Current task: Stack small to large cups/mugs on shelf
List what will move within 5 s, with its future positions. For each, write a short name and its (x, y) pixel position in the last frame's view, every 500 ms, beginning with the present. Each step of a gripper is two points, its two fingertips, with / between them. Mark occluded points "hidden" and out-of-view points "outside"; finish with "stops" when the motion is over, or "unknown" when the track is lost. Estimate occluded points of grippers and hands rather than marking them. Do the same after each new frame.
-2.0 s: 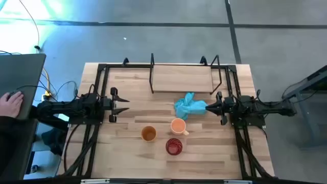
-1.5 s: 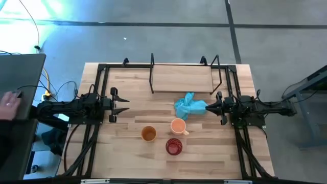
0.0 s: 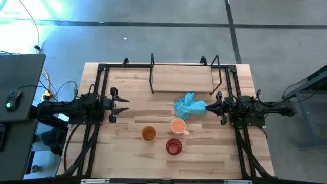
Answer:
robot's left gripper: (130, 102)/(129, 108) (129, 103)/(129, 109) (124, 103)/(121, 108) (124, 103)/(121, 108) (125, 105)/(122, 110) (126, 104)/(124, 108) (128, 104)/(126, 109) (129, 101)/(127, 105) stops
robot's right gripper: (205, 109)/(205, 108) (205, 109)/(205, 108) (207, 103)/(207, 102) (209, 102)/(208, 101) (208, 101)/(208, 101) (207, 102)/(207, 102) (206, 103)/(206, 102) (205, 103)/(205, 102) (210, 105)/(209, 105) (199, 112)/(199, 111) (189, 130)/(189, 126)

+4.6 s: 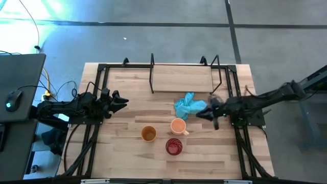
peach mug with handle: (179, 127) (179, 127) (179, 127) (179, 127) (179, 127) (179, 127) (179, 127) (178, 125) (178, 114) (184, 100) (191, 91)
robot's right gripper: (196, 116)/(196, 115) (190, 133)/(190, 128) (189, 137)/(191, 133) (186, 138)/(189, 134) (185, 134)/(187, 130) (184, 134)/(186, 129) (184, 133)/(185, 130) (184, 132)/(184, 131) (183, 120)/(183, 120) (188, 108)/(189, 108) (193, 99)/(193, 99)

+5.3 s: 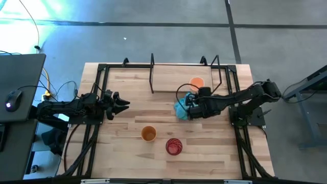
peach mug with handle: (197, 86) (200, 82) (201, 79) (199, 76) (197, 74) (194, 74) (193, 74) (195, 73) (195, 73) stops
robot's right gripper: (197, 93)/(198, 93) (199, 89)/(200, 89) (200, 85)/(200, 85) (199, 81)/(200, 81) (198, 79)/(198, 79) (195, 80)/(195, 80) (194, 80)/(195, 80) (196, 79)/(196, 79) (196, 79)/(197, 79) stops

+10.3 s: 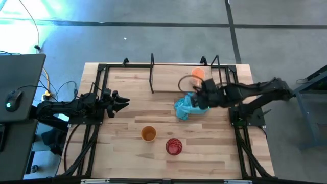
robot's left gripper: (130, 100)/(129, 104) (130, 101)/(129, 104) (129, 111)/(127, 113) (127, 116)/(124, 119) stops
robot's right gripper: (196, 93)/(200, 91) (192, 120)/(195, 116) (185, 135)/(187, 131) (186, 141)/(187, 137) (179, 147)/(181, 144) (181, 141)/(184, 138) (180, 141)/(183, 137) (180, 143)/(183, 139) (179, 146)/(182, 143) (180, 145)/(182, 143) (181, 144)/(181, 144)

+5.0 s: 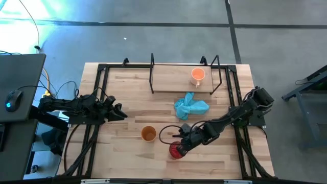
red translucent cup: (177, 150) (177, 141) (177, 123) (179, 101) (180, 86) (179, 77) (179, 74) stops
robot's right gripper: (181, 144)/(181, 144) (182, 135)/(182, 135) (182, 117)/(182, 117) (184, 95)/(184, 95) (185, 81)/(185, 81) (186, 71)/(186, 71) (184, 70)/(184, 70) (186, 66)/(186, 66) stops

